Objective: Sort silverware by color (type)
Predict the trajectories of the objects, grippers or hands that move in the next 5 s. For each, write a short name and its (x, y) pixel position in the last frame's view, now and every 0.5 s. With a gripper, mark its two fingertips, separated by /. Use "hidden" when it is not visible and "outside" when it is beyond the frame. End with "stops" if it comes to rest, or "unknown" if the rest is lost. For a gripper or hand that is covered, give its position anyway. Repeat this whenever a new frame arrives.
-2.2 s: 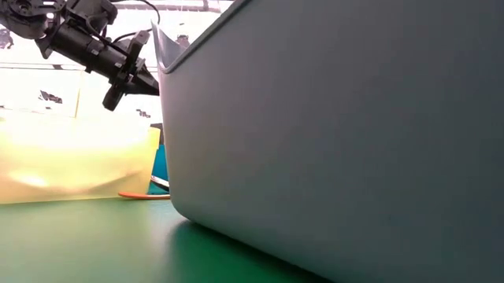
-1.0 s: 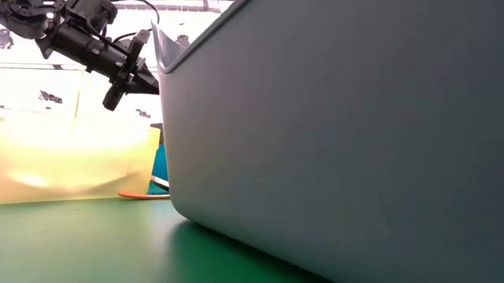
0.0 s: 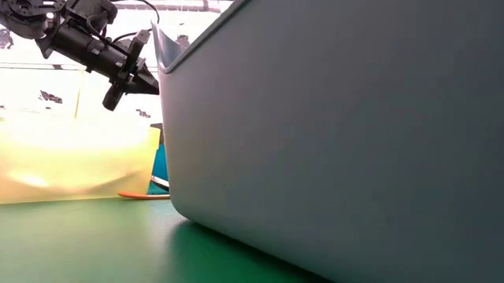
gray plastic bin: (345, 135) (345, 135) (345, 135) (345, 135) (345, 135) (345, 135) (356, 137) (408, 143) (433, 145) hidden hidden
robot's right gripper: (333, 116)/(333, 116) (351, 60)/(351, 60) (451, 94)/(451, 94) (366, 8)/(366, 8) (426, 84)/(426, 84) (414, 44)/(414, 44) (419, 71)/(419, 71) (465, 111)/(465, 111) outside outside outside

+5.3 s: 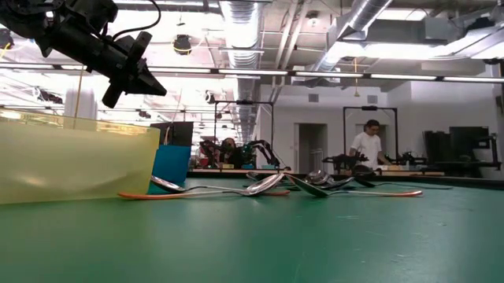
green-handled spoon: (400, 185) (400, 185) (400, 185) (400, 185) (400, 185) (401, 185) (386, 168) (374, 122) (404, 71) hidden hidden
robot's left gripper: (166, 93)/(166, 93) (168, 91)/(168, 90) (170, 87)/(172, 79) (169, 88)/(172, 80) (169, 88)/(172, 80) (169, 88)/(172, 81) (167, 93)/(170, 86) stops
robot's right gripper: outside (376, 34)/(378, 37) (353, 104)/(357, 104) (367, 168)/(373, 164) (381, 186)/(383, 183) (395, 193)/(396, 191) (380, 181)/(381, 181) (329, 105)/(329, 105) (375, 64)/(375, 64) (446, 19)/(447, 20) outside

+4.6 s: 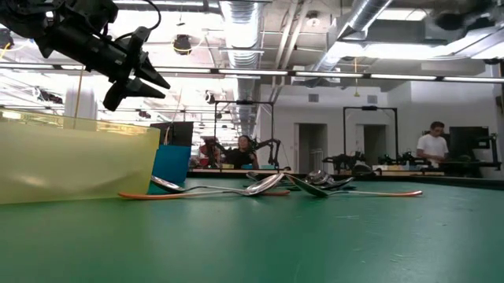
robot's right gripper: (475, 9)/(476, 9) outside outside outside outside outside outside outside/(485, 9) (388, 13)/(396, 26) (330, 13)/(337, 24) (278, 57)/(285, 65)

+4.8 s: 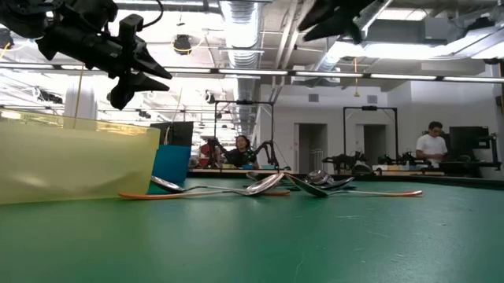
blue-handled spoon: (324, 181) (324, 181) (324, 181) (324, 181) (324, 181) (329, 181) (336, 182) stops
robot's left gripper: (169, 87)/(171, 78) (168, 90)/(171, 81) (167, 92)/(170, 84) (166, 95)/(169, 87) stops
robot's right gripper: (298, 30)/(304, 39) (259, 95)/(266, 100) (261, 158)/(267, 159) (266, 164)/(269, 164) (297, 174)/(296, 173) (297, 189)/(298, 187) (303, 190)/(303, 190) (292, 170)/(292, 170) (267, 120)/(267, 120) (282, 129)/(283, 129) (309, 116)/(311, 119)

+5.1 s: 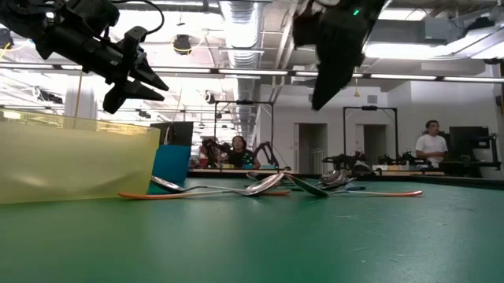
robot's left gripper: (164, 98)/(168, 90) (164, 98)/(167, 90) (164, 98)/(167, 90) (164, 99)/(167, 91) (163, 99)/(167, 91) (164, 95)/(168, 86) (164, 91)/(167, 81) (164, 62)/(163, 50) (147, 20)/(145, 8) (138, 27)/(137, 16) (138, 34)/(137, 24)
robot's right gripper: (313, 107)/(314, 111) (318, 57)/(319, 68) (327, 38)/(325, 51) (329, 35)/(326, 48) (336, 30)/(333, 42) outside (365, 2)/(361, 19) (316, 91)/(317, 101) (327, 146)/(324, 148) (341, 186)/(335, 182) (349, 195)/(339, 191)

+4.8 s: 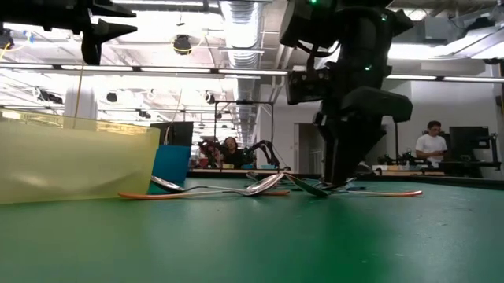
orange-handled spoon: (349, 190) (350, 190) (351, 190) (317, 156) (246, 89) (169, 31) (90, 30) (52, 65) (33, 110) (54, 126) (71, 150)
robot's left gripper: (138, 30)/(137, 19) (138, 34)/(137, 23) (138, 34)/(137, 23) (138, 34)/(137, 23) (138, 33)/(137, 23) (138, 30)/(137, 19) (137, 20)/(135, 7) stops
robot's right gripper: (338, 186)/(331, 182) (355, 202)/(347, 198) (350, 201)/(348, 200) (326, 181)/(326, 181) (232, 87)/(232, 87) (163, 20)/(163, 20) (81, 4)/(81, 4) (46, 60)/(46, 60) (35, 103)/(35, 103) (56, 123)/(56, 123) (57, 133)/(58, 133)

